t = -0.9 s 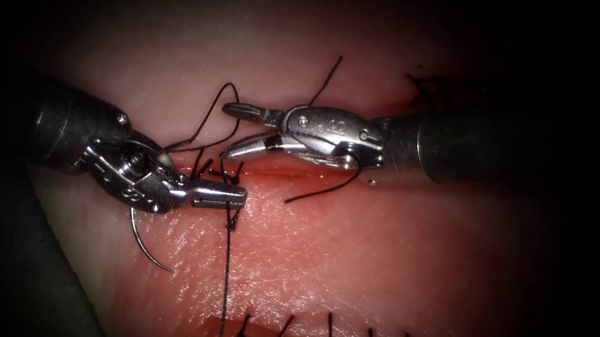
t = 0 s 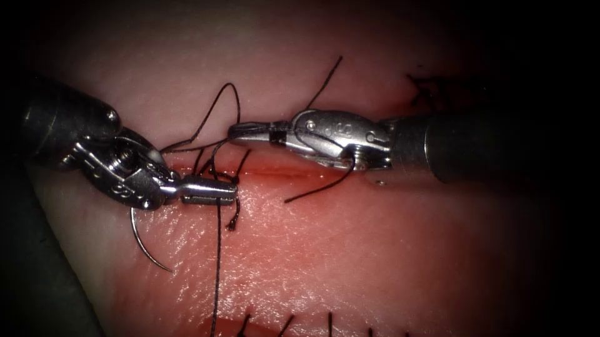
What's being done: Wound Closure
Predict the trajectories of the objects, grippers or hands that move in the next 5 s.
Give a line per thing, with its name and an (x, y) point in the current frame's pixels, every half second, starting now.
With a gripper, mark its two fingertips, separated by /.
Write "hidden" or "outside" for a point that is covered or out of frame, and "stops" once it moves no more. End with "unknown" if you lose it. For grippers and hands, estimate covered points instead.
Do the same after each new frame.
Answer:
black suture thread: (216, 170) (212, 168) (208, 165) (220, 171) (233, 176) (241, 180) (243, 181) (242, 175) (237, 167) (228, 164) (234, 173)
left gripper: (237, 189)/(234, 200) (232, 171)/(229, 184) (223, 161)/(220, 173) (237, 176)/(233, 188) (251, 191)/(246, 203) (260, 197)/(256, 209) (265, 190)/(261, 201) (268, 158)/(264, 169) (269, 125)/(264, 136) (258, 122)/(253, 133) (257, 153)/(251, 163)
right gripper: (229, 131)/(230, 139) (232, 152)/(232, 160) (238, 168)/(239, 178) (233, 138)/(232, 163) (228, 107)/(225, 149) (226, 97)/(223, 148) (227, 120)/(230, 167) (227, 149)/(234, 198) (227, 175)/(239, 225) (235, 173)/(254, 224) (250, 150)/(264, 196)

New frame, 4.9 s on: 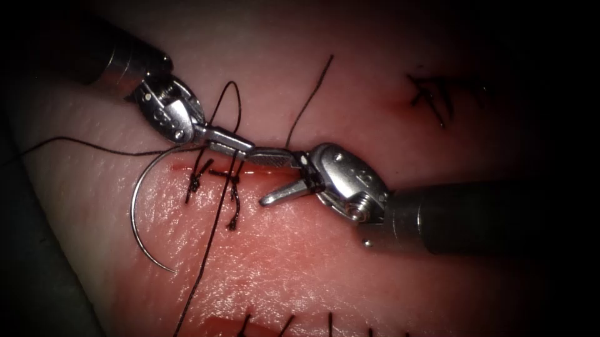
black suture thread: (231, 169) (248, 185) (250, 192) (255, 192) (266, 190) (275, 185) (294, 178) (302, 170) (308, 166) stops
curved suture needle: (134, 198) (130, 208) (127, 213) (126, 214) (126, 213) (127, 212) (127, 208) (128, 206) (129, 204) stops
left gripper: (254, 147)/(248, 157) (267, 176)/(263, 185) (268, 184)/(264, 195) (272, 184)/(268, 194) (281, 179)/(278, 188) (288, 172)/(285, 182) (308, 158)/(306, 169) (314, 145)/(312, 155) (317, 137)/(315, 146) (319, 130)/(317, 140) (316, 130)/(314, 139)
right gripper: (247, 154)/(262, 202) (262, 133)/(272, 170) (251, 132)/(248, 163) (256, 120)/(237, 146) (273, 119)/(247, 143) (285, 116)/(255, 139) (307, 109)/(278, 129) (311, 100)/(284, 116) (316, 95)/(290, 108) (316, 90)/(290, 101) (312, 86)/(289, 97)

